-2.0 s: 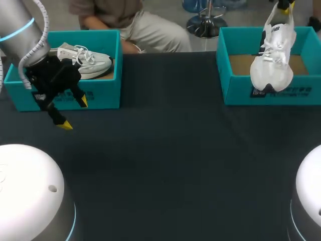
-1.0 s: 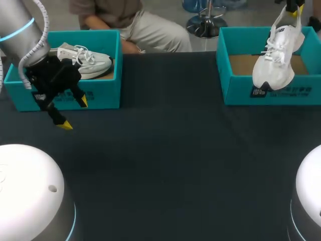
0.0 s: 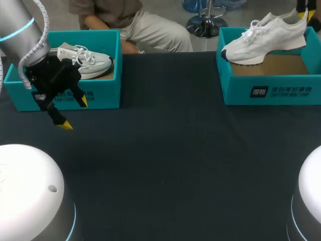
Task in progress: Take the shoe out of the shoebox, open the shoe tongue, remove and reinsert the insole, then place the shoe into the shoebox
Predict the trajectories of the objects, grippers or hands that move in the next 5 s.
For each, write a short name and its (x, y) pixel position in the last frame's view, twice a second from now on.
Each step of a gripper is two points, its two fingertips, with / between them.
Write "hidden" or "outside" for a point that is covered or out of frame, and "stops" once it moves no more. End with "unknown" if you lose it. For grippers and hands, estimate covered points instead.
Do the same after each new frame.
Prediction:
white sneaker with black trim: (266, 40) (269, 40) (270, 41) (272, 42) (276, 42) (280, 43) (279, 51) (277, 60) (275, 67) (273, 70) (272, 73)
robot's right gripper: (304, 21)/(307, 20) (311, 25)/(313, 25) (312, 27)/(314, 27) (316, 30)/(318, 30) (319, 34)/outside outside (320, 45)/outside (317, 56)/(319, 56) (313, 65)/(315, 66) (308, 75)/(310, 76) (308, 77)/(310, 77)

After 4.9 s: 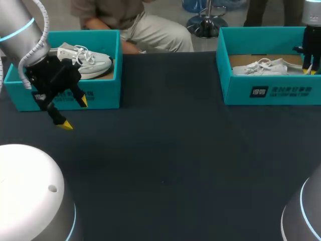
robot's left gripper: (83, 108)/(70, 128) (83, 108)/(70, 128) (83, 108)/(70, 128) (83, 108)/(70, 128) (83, 108)/(70, 128) (83, 108)/(70, 128) (83, 108)/(70, 128) (83, 108)/(70, 128) (83, 108)/(70, 128) (49, 86)/(32, 105) (36, 84)/(12, 98)
robot's right gripper: (308, 77)/(310, 77) (308, 74)/(310, 74) (306, 76)/(308, 77) (307, 78)/(309, 79) (303, 73)/(315, 75) (298, 62)/outside (294, 46)/(319, 51) (290, 44)/(316, 49) stops

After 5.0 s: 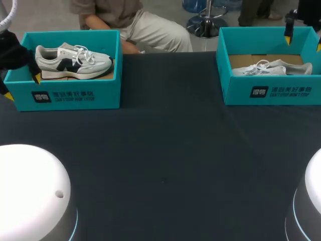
robot's left gripper: (36, 84)/(12, 98) (33, 78)/(10, 92) (32, 75)/(8, 89) (22, 61)/outside (24, 64)/outside (24, 62)/outside (25, 60)/(0, 64) (37, 50)/(13, 53) (43, 47)/(21, 48) (46, 50)/(25, 51) (49, 53)/(28, 53)

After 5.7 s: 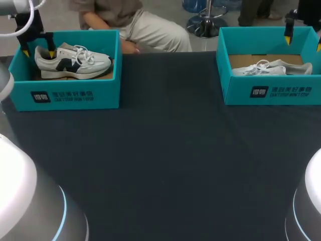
white sneaker with black N logo: (72, 63) (72, 63) (76, 58) (69, 43) (61, 27) (54, 14) (51, 7) (52, 8) (62, 11) (88, 28) (103, 46)
robot's left gripper: (51, 57)/(31, 56) (46, 55)/(35, 54) (41, 53)/(39, 53) (35, 50)/(33, 50) (25, 28)/(23, 28) outside outside outside outside (42, 15)/(39, 14) (66, 40)/(63, 39)

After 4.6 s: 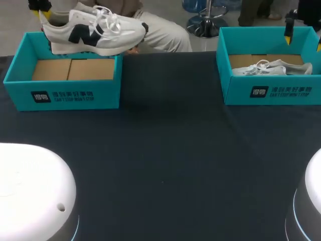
white sneaker with black N logo: (93, 32) (106, 50) (115, 66) (140, 79) (160, 88) (168, 93) (172, 103) (173, 123) (173, 141) (174, 151) (174, 155)
robot's left gripper: (46, 20)/(44, 19) (68, 44)/(65, 44) (66, 48)/(63, 47) (83, 60)/(80, 59) (111, 71)/(108, 71) (115, 71)/(112, 70) (122, 84)/(119, 83) (127, 109)/(124, 108) (130, 127)/(127, 126) (133, 136)/(130, 135) (135, 141)/(132, 140)

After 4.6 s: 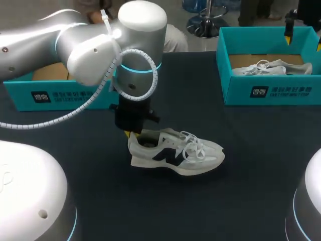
robot's left gripper: (133, 137)/(131, 136) (134, 142)/(132, 141) (140, 145)/(127, 141) (147, 137)/(121, 132) (128, 130)/(99, 133) (116, 133)/(87, 139) (109, 127)/(82, 139) (91, 134)/(70, 155) (88, 137)/(74, 164) (89, 134)/(74, 160) (88, 137)/(77, 164)

